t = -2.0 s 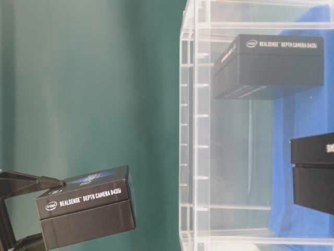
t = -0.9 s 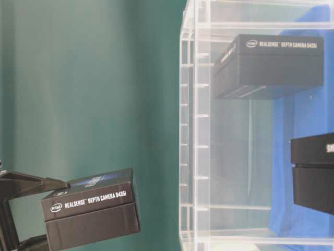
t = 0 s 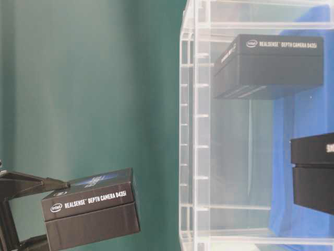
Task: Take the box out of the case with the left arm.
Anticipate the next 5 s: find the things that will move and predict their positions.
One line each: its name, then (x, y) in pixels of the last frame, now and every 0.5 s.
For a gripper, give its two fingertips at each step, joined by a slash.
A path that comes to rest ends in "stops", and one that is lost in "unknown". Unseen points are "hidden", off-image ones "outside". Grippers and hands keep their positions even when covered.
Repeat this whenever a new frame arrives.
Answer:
black RealSense camera box: (92, 210) (82, 215) (89, 238) (106, 247) (133, 248) hidden (315, 250) (314, 249) stops
robot's left gripper: (76, 227)/(65, 183) (67, 235)/(54, 187) outside/(33, 232) outside outside outside outside outside outside outside/(331, 244) outside

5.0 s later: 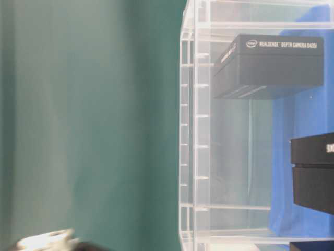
robot's left gripper: outside outside outside outside outside outside outside outside outside outside outside/(141, 235)

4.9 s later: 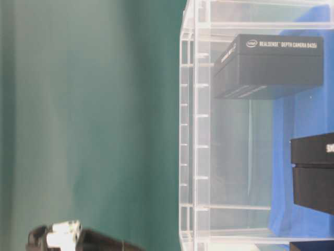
robot's left gripper: outside/(141, 247) (145, 248)/(138, 188) (153, 165)/(143, 107) (177, 103)/(167, 43) (177, 99)/(167, 38) (177, 99)/(168, 38) (178, 102)/(169, 41) (181, 104)/(173, 43) (203, 108)/(197, 49) (223, 103)/(215, 45) (228, 105)/(219, 47)

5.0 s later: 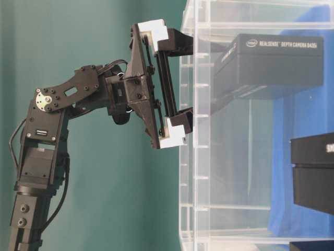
black RealSense camera box: (269, 67) (269, 67) (269, 67) (269, 65) (218, 69) (165, 72) (105, 72) (93, 72) (92, 72) (93, 72) (88, 64)
robot's left gripper: (227, 105)/(219, 47) (237, 106)/(229, 48) (240, 103)/(231, 47) (241, 96)/(233, 53) (225, 101)/(217, 57) (137, 103)/(126, 59) (86, 107)/(71, 62) stops

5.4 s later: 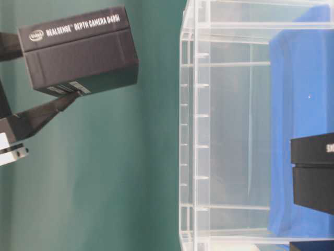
black RealSense camera box: (81, 54) (81, 49) (81, 43) (104, 40) (218, 44) (281, 43) (306, 47) (316, 42) (323, 27) (329, 18) hidden
robot's left gripper: (76, 94)/(58, 42) (50, 82)/(24, 11) (38, 83)/(8, 3) (85, 109)/(64, 22) (205, 117)/(183, 37) (279, 94)/(257, 13) (320, 102)/(299, 20) (323, 99)/(301, 17) (325, 107)/(297, 7) (321, 105)/(294, 4) (205, 95)/(172, 7)

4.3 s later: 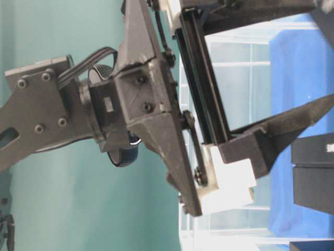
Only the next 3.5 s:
robot's left gripper: (324, 107)/(296, 7) (244, 94)/(209, 3) (120, 120)/(88, 35) (116, 136)/(85, 49) outside/(79, 180) outside outside outside

